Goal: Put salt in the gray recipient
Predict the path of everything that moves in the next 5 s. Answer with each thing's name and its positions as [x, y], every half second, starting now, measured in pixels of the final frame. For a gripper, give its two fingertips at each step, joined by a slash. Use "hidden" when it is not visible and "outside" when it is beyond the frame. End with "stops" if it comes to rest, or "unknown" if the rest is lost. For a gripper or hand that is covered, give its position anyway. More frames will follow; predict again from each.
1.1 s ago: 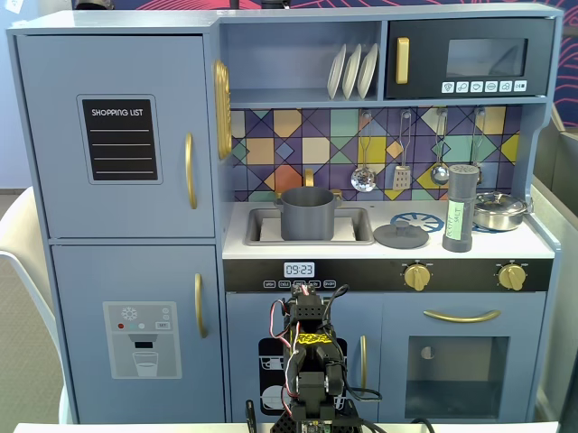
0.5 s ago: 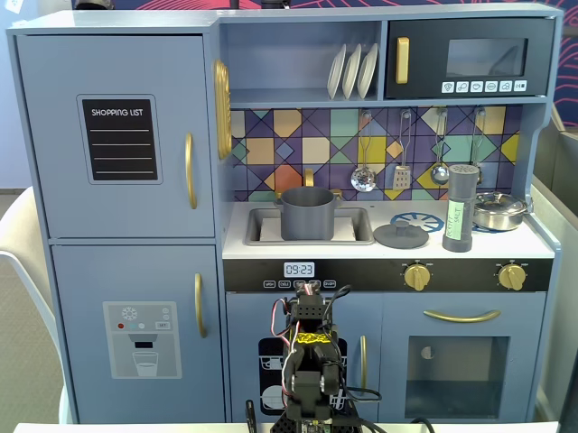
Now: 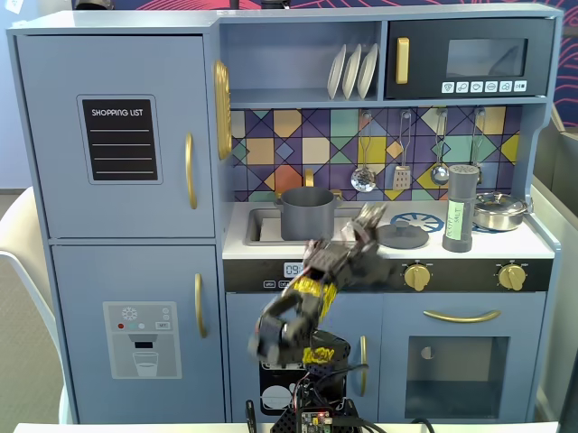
gray salt shaker with green label: [461, 208] [461, 208] [461, 208] [461, 208] [399, 182] [337, 156] [299, 153] [291, 155] [291, 159] [292, 163] [323, 154]
black robot gripper: [394, 268]/[386, 265] [459, 216]/[445, 214] [482, 203]/[448, 204] [485, 199]/[451, 200] [416, 171]/[396, 183] [347, 143]/[341, 167] [305, 140]/[297, 165] [300, 144]/[285, 166] [301, 147]/[283, 169] [301, 150]/[283, 172] [330, 141]/[323, 166]

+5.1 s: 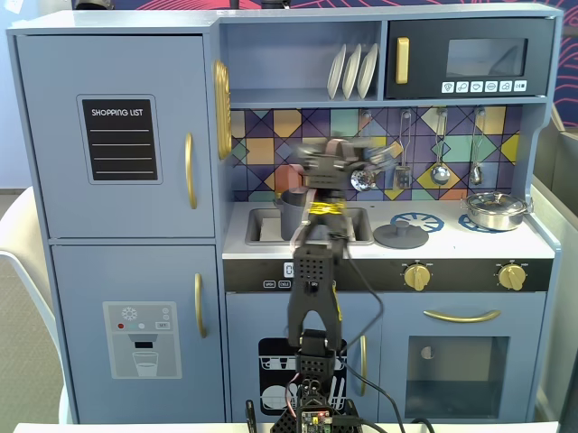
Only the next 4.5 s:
gray salt shaker with green label: [331, 152] [386, 173] [441, 195] [459, 205] [454, 208] stops
black robot gripper: [337, 138]/[333, 164] [398, 161]/[383, 177] [459, 185]/[433, 189] [480, 195]/[449, 195] [476, 197]/[443, 197] [476, 196]/[443, 195] [392, 216]/[377, 215] [316, 285]/[308, 285] [312, 321]/[305, 321] [311, 323]/[303, 323]

